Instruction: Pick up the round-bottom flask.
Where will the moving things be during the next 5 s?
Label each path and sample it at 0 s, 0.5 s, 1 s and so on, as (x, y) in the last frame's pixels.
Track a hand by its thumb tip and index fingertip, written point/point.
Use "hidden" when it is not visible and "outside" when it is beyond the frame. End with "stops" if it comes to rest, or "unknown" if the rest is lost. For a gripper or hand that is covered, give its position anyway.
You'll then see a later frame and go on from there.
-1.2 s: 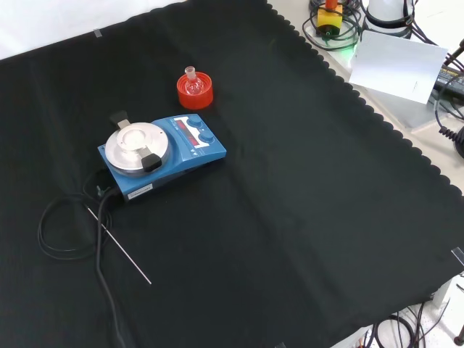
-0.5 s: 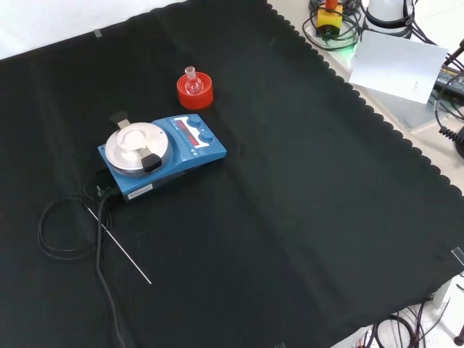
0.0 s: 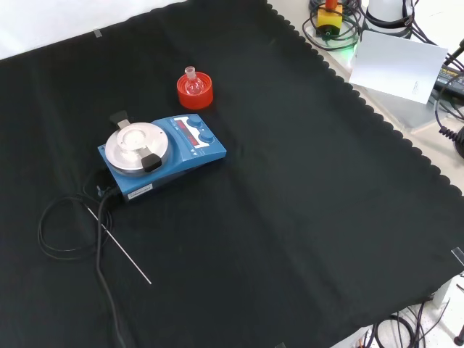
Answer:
white five-fingered robot hand: outside outside outside (183, 23)/(152, 21) (188, 33)/(157, 30) (193, 44)/(163, 38) (197, 54)/(167, 48) (199, 64)/(171, 58) (201, 71)/(174, 65) (200, 74)/(175, 68) (200, 76)/(176, 71)

